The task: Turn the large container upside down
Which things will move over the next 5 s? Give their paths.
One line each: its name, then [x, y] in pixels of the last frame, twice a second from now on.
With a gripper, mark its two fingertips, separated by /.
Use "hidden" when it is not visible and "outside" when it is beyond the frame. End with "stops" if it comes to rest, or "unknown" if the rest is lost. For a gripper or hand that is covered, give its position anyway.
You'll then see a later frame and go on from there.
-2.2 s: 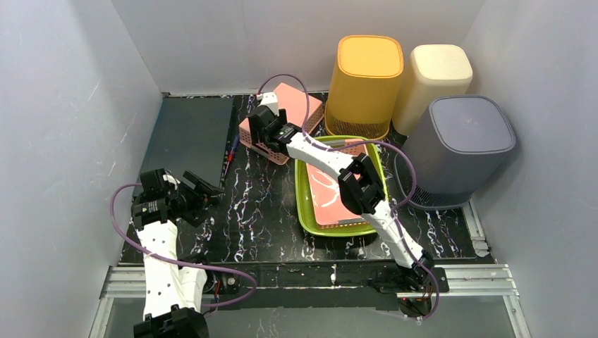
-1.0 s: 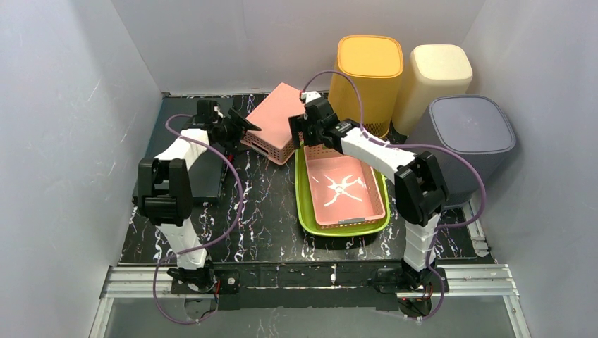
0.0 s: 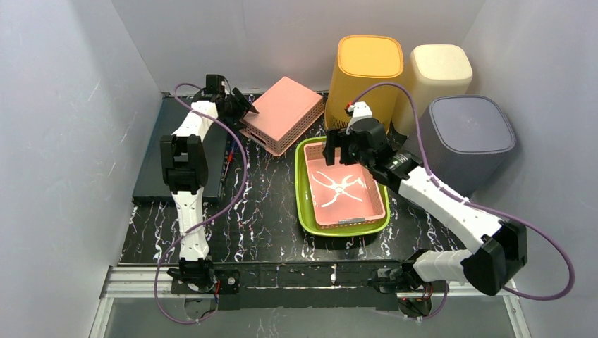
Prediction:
large green tub: [342, 187] [342, 187] [342, 187] [342, 187] [342, 187] [340, 185] [337, 183] [333, 182] [332, 182] [332, 185] [322, 189]
pink basket with grey handles: [343, 184] [343, 184] [343, 184] [343, 184] [343, 184] [341, 181] [337, 177] [333, 172] [332, 170] [335, 167] [336, 164]
robot's left gripper: [246, 126]/[257, 113] [241, 130]/[253, 118] [260, 168]/[275, 159] [279, 194]/[295, 186] [288, 202]/[303, 196] [291, 205]/[301, 202] [296, 207]/[300, 206] [298, 210]/[301, 209] [297, 212]/[300, 211] [296, 214]/[300, 214] [290, 217]/[293, 216]
robot's right gripper: [325, 151]/[349, 147] [335, 162]/[360, 159] [342, 181]/[362, 188] [345, 196]/[360, 207] [346, 207]/[360, 219] [345, 212]/[355, 223] [347, 202]/[352, 210] [348, 192]/[351, 199] [348, 183]/[349, 189] [346, 171]/[347, 174] [356, 161]/[358, 163]

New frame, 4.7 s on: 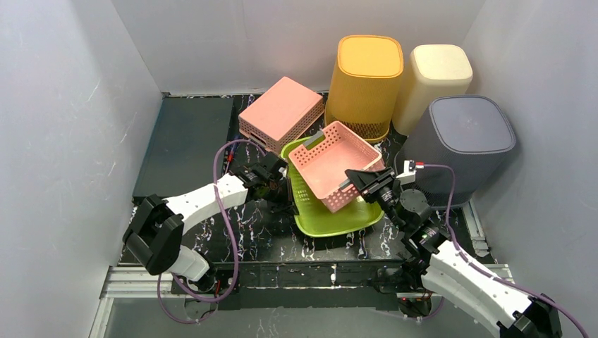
large green tub: [333, 186] [315, 192] [296, 197] [279, 202] [271, 201] stops
pink basket with grey handles: [336, 165] [336, 162] [335, 159] [336, 156] [352, 153] [363, 155] [358, 162] [362, 170] [362, 180] [362, 185] [359, 185]
robot's left gripper: [294, 215]/[298, 214] [284, 218]/[287, 217] [257, 225]/[260, 224] [235, 232]/[238, 230] [225, 232]/[228, 231] [217, 229]/[231, 223] [214, 223]/[231, 215] [214, 217]/[232, 209] [222, 208]/[240, 201] [241, 197]/[257, 189] [262, 190]/[277, 184]
robot's right gripper: [348, 169]/[349, 171] [359, 158]/[361, 160] [353, 150]/[356, 150] [353, 150]/[356, 150] [365, 139]/[369, 138] [359, 153]/[364, 151] [352, 162]/[355, 158] [356, 190]/[357, 185] [358, 208]/[358, 203] [361, 221]/[361, 216] [363, 230]/[362, 220]

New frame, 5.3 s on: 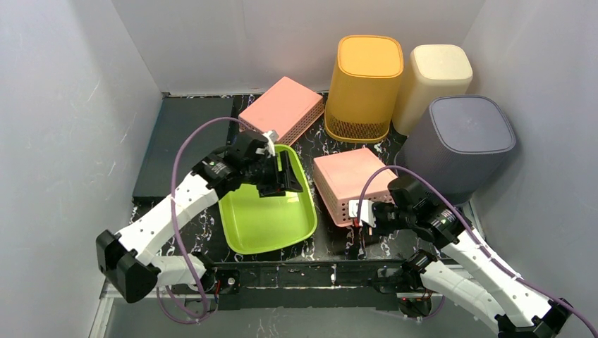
large green tub: [267, 199] [267, 199] [267, 199] [267, 199] [267, 199] [270, 198] [271, 195] [274, 195] [276, 195] [277, 191] [273, 187]
robot's left gripper: [286, 193]/[301, 189] [300, 195]/[316, 191] [297, 193]/[313, 189] [206, 203]/[227, 190] [212, 216]/[231, 204] [224, 219]/[235, 213] [232, 220]/[234, 218] [236, 217]/[238, 215] [235, 213]/[237, 211] stops
robot's right gripper: [362, 227]/[362, 215] [363, 222]/[364, 206] [357, 201]/[365, 187] [326, 179]/[344, 174] [318, 177]/[339, 169] [310, 178]/[331, 171] [296, 185]/[315, 181] [301, 181]/[320, 178] [307, 174]/[325, 175] [312, 177]/[317, 178] [314, 173]/[315, 173]

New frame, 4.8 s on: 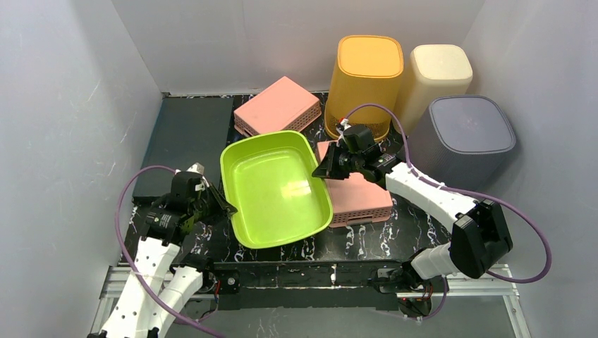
large green tub: [276, 190] [267, 180] [268, 168] [269, 155] [275, 155] [271, 161] [265, 165] [267, 170] [269, 175] [267, 178] [264, 181]
robot's left gripper: [234, 211]/[237, 209] [232, 213]/[247, 204] [222, 206]/[240, 195] [207, 192]/[227, 177] [242, 147]/[250, 129] [253, 126]/[256, 104] [255, 119]/[256, 115] [263, 132]/[263, 129] [269, 135]/[269, 132] [270, 148]/[269, 145] [269, 154]/[268, 152]
robot's right gripper: [314, 174]/[314, 174] [309, 164]/[310, 164] [305, 148]/[307, 148] [296, 134]/[297, 133] [297, 144]/[298, 143] [294, 148]/[295, 147] [282, 159]/[283, 158] [274, 163]/[297, 143] [319, 127]/[343, 120] [327, 125]/[343, 127] [322, 132]/[335, 133]

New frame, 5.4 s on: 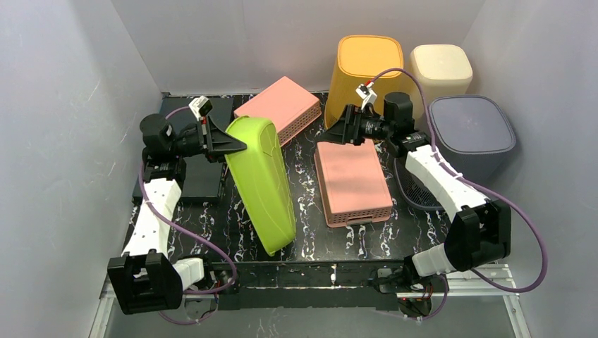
large green tub: [261, 183] [255, 184] [246, 182] [232, 187] [230, 195] [236, 195] [278, 184] [293, 178] [299, 174] [298, 178] [296, 182]
pink basket with grey handles: [355, 182] [355, 182] [355, 182] [355, 182] [355, 182] [355, 182] [355, 182] [355, 182] [356, 180] [362, 180] [367, 179]
robot's left gripper: [248, 150]/[248, 148] [235, 153]/[234, 150] [230, 158]/[231, 153] [216, 168]/[223, 161] [220, 170]/[224, 165] [233, 163]/[233, 161] [285, 154]/[286, 152] [295, 144]/[295, 142] [294, 144]/[294, 142] [274, 146]/[273, 143] [264, 162]/[264, 157]
robot's right gripper: [319, 137]/[330, 137] [284, 163]/[296, 160] [266, 173]/[280, 168] [249, 185]/[265, 178] [248, 189]/[264, 183] [273, 177]/[294, 172] [316, 148]/[342, 147] [317, 150]/[343, 149] [315, 154]/[341, 153] [304, 165]/[328, 161] [292, 173]/[314, 168]

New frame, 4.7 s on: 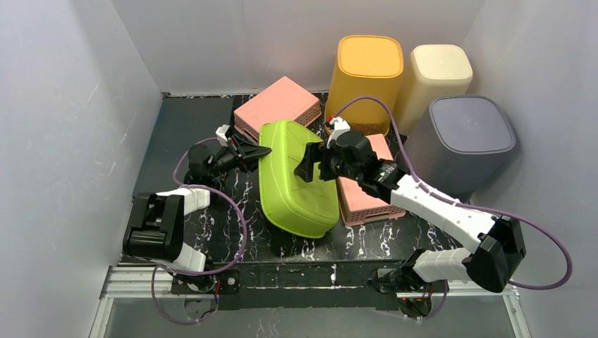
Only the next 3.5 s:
large green tub: [297, 179] [294, 185] [293, 204] [292, 208] [292, 208] [292, 206] [291, 202] [290, 199]
robot's left gripper: [273, 154]/[272, 150] [259, 166]/[261, 158] [241, 197]/[250, 189] [233, 183]/[243, 176] [253, 207]/[263, 200] [256, 193]/[266, 186] [258, 176]/[268, 170] [229, 164]/[254, 152]
robot's right gripper: [295, 171]/[317, 166] [294, 171]/[316, 167] [299, 173]/[323, 169] [310, 168]/[334, 166] [307, 188]/[328, 185] [306, 191]/[328, 190] [304, 186]/[326, 186] [321, 146]/[347, 141]

